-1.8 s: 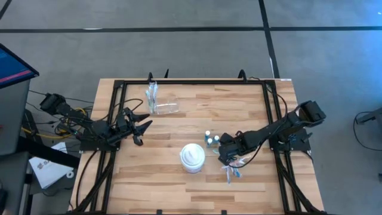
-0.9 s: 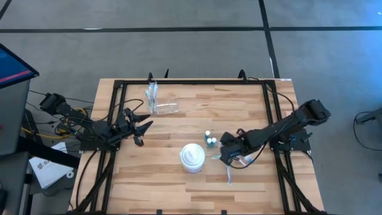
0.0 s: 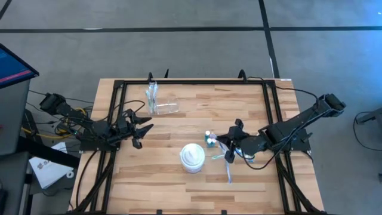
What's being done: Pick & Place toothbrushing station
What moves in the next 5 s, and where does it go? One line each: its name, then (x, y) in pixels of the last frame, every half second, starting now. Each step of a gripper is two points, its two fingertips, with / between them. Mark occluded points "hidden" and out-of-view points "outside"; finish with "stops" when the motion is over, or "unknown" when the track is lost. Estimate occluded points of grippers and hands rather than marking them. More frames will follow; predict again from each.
purple wrapped toothbrush: (221, 143) (213, 127) (206, 118) (204, 117) (202, 116) (201, 116) (200, 115) (200, 114) (188, 105) (177, 96) (173, 91)
robot's left gripper: (152, 118)/(153, 124) (155, 118)/(156, 124) (166, 115)/(167, 121) (184, 109)/(185, 116) (197, 109)/(197, 116) (201, 109)/(201, 115) (201, 110)/(202, 114) (202, 110)/(202, 110) (193, 103)/(193, 103) (176, 92)/(177, 92) (174, 87)/(174, 87)
robot's right gripper: (216, 138)/(216, 138) (209, 120)/(209, 120) (204, 111)/(204, 111) (203, 109)/(203, 109) (203, 110)/(203, 110) (199, 110)/(199, 110) (198, 108)/(198, 108) (198, 110)/(199, 108) (201, 108)/(204, 101) (200, 111)/(204, 104) (201, 113)/(204, 106)

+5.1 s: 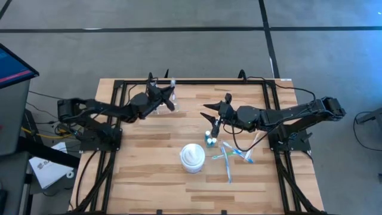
purple wrapped toothbrush: (173, 90) (174, 91) (174, 93) (173, 94) (173, 95) (173, 96) (174, 97) (178, 99) stops
robot's left gripper: (173, 86)/(174, 86) (174, 87)/(174, 87) (175, 88)/(175, 88) (174, 90)/(174, 90) (174, 92)/(174, 92) (174, 92)/(176, 93) (175, 92)/(177, 94) (174, 91)/(177, 93) (178, 97)/(180, 100) (180, 106)/(182, 109) (182, 111)/(183, 114)
robot's right gripper: (201, 113)/(204, 106) (201, 113)/(204, 107) (201, 113)/(204, 107) (201, 113)/(204, 108) (202, 113)/(204, 108) (202, 114)/(204, 108) (202, 114)/(204, 108) (202, 114)/(204, 108) (205, 122)/(207, 116) (212, 136)/(214, 131) (218, 141)/(219, 136)

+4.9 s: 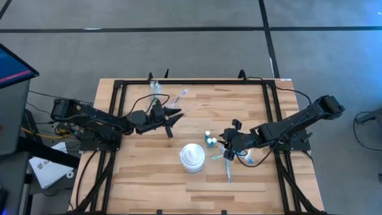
small blue mouthwash bottle: (207, 136) (207, 136) (207, 136) (207, 136) (207, 136) (207, 136) (189, 128) (182, 124) stops
small blue mouthwash bottle: (209, 143) (209, 143) (209, 143) (209, 143) (209, 143) (209, 143) (198, 144) (193, 145) stops
small blue mouthwash bottle: (214, 142) (214, 142) (214, 142) (214, 142) (213, 141) (213, 141) (215, 136) stops
robot's left gripper: (181, 110)/(183, 114) (182, 113)/(183, 117) (182, 113)/(183, 117) (182, 113)/(183, 117) (182, 113)/(183, 117) (182, 113)/(183, 117) (182, 113)/(183, 117) (182, 114)/(183, 118) (179, 117)/(181, 119) (180, 115)/(183, 117) (181, 122)/(183, 124)

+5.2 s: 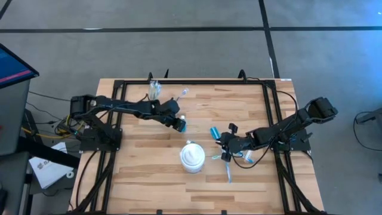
robot's left gripper: (179, 124)/(182, 126) (179, 126)/(182, 128) (180, 127)/(183, 128) (180, 125)/(185, 128) (182, 128)/(185, 133) (182, 124)/(184, 130) (176, 124)/(180, 125) (177, 124)/(183, 124) (179, 124)/(185, 123) (181, 125)/(183, 125) (182, 127)/(184, 127)

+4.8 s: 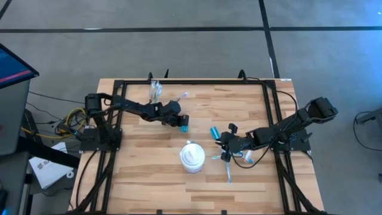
small blue mouthwash bottle: (184, 124) (183, 124) (186, 123) (177, 116) (169, 111) (161, 106) (159, 103) (157, 101) stops
robot's left gripper: (182, 127)/(183, 127) (182, 123)/(183, 123) (184, 122)/(185, 123) (178, 120)/(179, 121) (170, 110)/(171, 111) (161, 106)/(163, 107) (158, 102)/(160, 102) (157, 100)/(158, 101) (158, 98)/(160, 99) stops

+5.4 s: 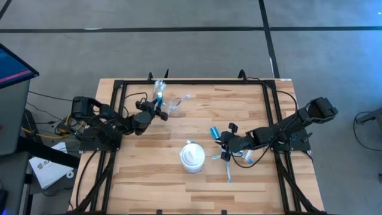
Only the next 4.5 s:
robot's left gripper: (158, 99)/(161, 100) (158, 99)/(161, 100) (158, 99)/(161, 100) (159, 99)/(163, 101) (159, 99)/(163, 101) (161, 100)/(165, 102) (164, 103)/(168, 106) (166, 108)/(169, 111) stops

